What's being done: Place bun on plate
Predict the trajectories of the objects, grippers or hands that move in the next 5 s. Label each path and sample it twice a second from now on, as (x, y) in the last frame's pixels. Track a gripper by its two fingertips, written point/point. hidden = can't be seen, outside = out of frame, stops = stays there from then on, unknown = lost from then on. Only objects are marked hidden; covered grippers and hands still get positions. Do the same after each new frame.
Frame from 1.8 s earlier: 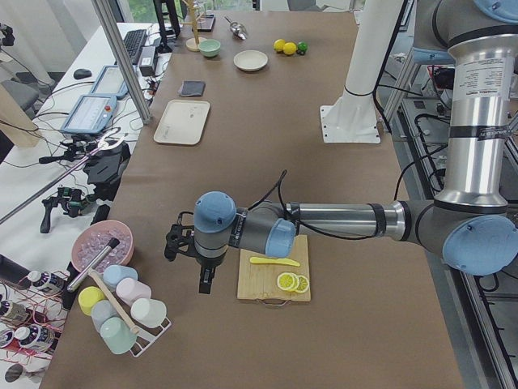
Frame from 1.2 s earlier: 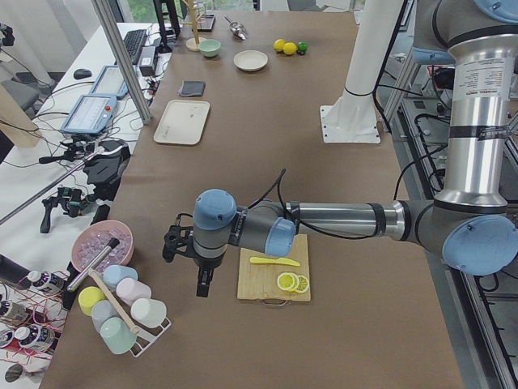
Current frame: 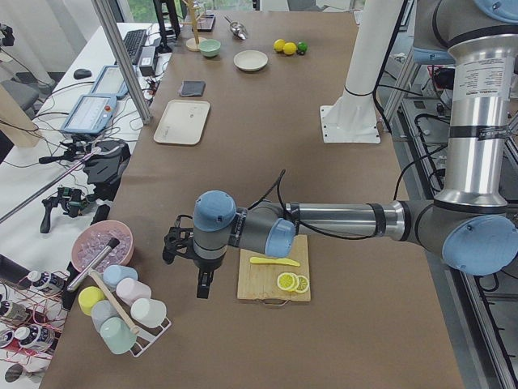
robot's left gripper: (203, 293)/(209, 263) (203, 293)/(209, 263) (203, 292)/(209, 262) (202, 291)/(209, 261) (202, 291)/(208, 261) (201, 288)/(207, 258) (197, 285)/(205, 255) stops
robot's right gripper: (255, 9)/(255, 2) (255, 9)/(255, 2) (255, 9)/(255, 2) (254, 9)/(254, 2) (254, 9)/(254, 2) (254, 9)/(254, 2) (253, 10)/(253, 4) (246, 24)/(246, 17) (244, 48)/(245, 41) (248, 53)/(248, 47) (250, 55)/(250, 49)

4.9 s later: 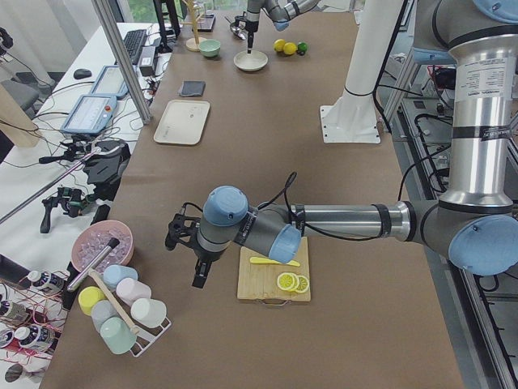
round cream plate: (250, 60) (250, 62) (249, 65) (247, 74) (244, 83) (246, 97) (253, 116) (255, 119) (256, 122) stops
robot's left gripper: (197, 282)/(206, 252) (198, 283)/(206, 254) (199, 284)/(207, 255) (200, 285)/(208, 255) (199, 275)/(206, 245) (205, 245)/(209, 218) (212, 230)/(216, 205) (222, 214)/(225, 191) (239, 211)/(240, 188) (254, 217)/(256, 196) (255, 228)/(259, 208)
robot's right gripper: (249, 55)/(249, 49) (250, 57)/(250, 54) (249, 56)/(249, 55) (245, 54)/(245, 54) (243, 70)/(243, 70) (249, 92)/(250, 92) (257, 106)/(257, 105) (259, 110)/(259, 109) (260, 111)/(261, 109) (254, 104)/(257, 97) (248, 89)/(252, 84)

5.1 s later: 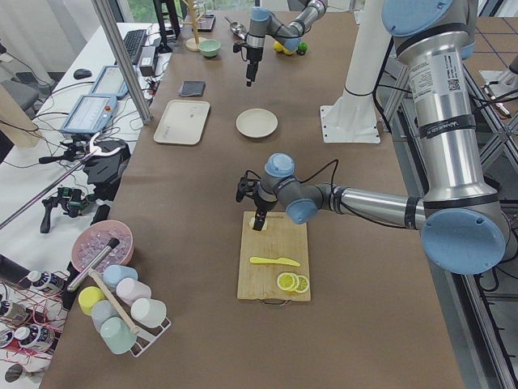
small pale bun: (258, 223) (258, 223) (258, 223) (258, 223) (258, 223) (258, 223) (251, 211) (243, 196) (246, 172) (252, 147) (257, 122)
robot's left gripper: (255, 229)/(259, 210) (252, 231)/(257, 213) (254, 230)/(258, 215) (255, 229)/(259, 215) (256, 229)/(258, 220) (256, 226)/(258, 221) (253, 217)/(255, 211) (234, 184)/(236, 178) (233, 135)/(234, 130) (250, 118)/(249, 114) (257, 121)/(257, 117)
robot's right gripper: (248, 88)/(252, 83) (247, 85)/(250, 80) (245, 78)/(249, 74) (242, 66)/(244, 59) (244, 50)/(244, 44) (247, 35)/(246, 29) (253, 17)/(251, 11) (260, 9)/(258, 3) (262, 8)/(261, 2) stops

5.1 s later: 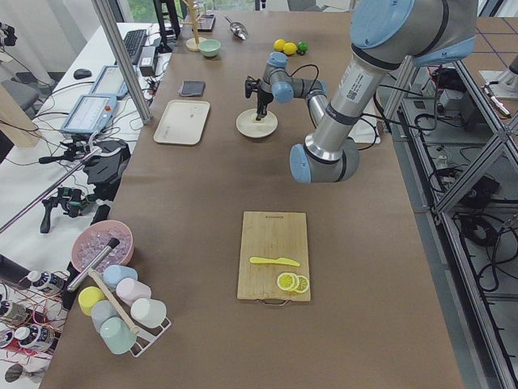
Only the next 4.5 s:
robot's left gripper: (258, 122)/(257, 118) (259, 127)/(259, 122) (258, 123)/(257, 111) (229, 125)/(231, 111) (183, 168)/(191, 151) (171, 229)/(179, 208) (194, 272)/(199, 244) (208, 281)/(212, 251) stops

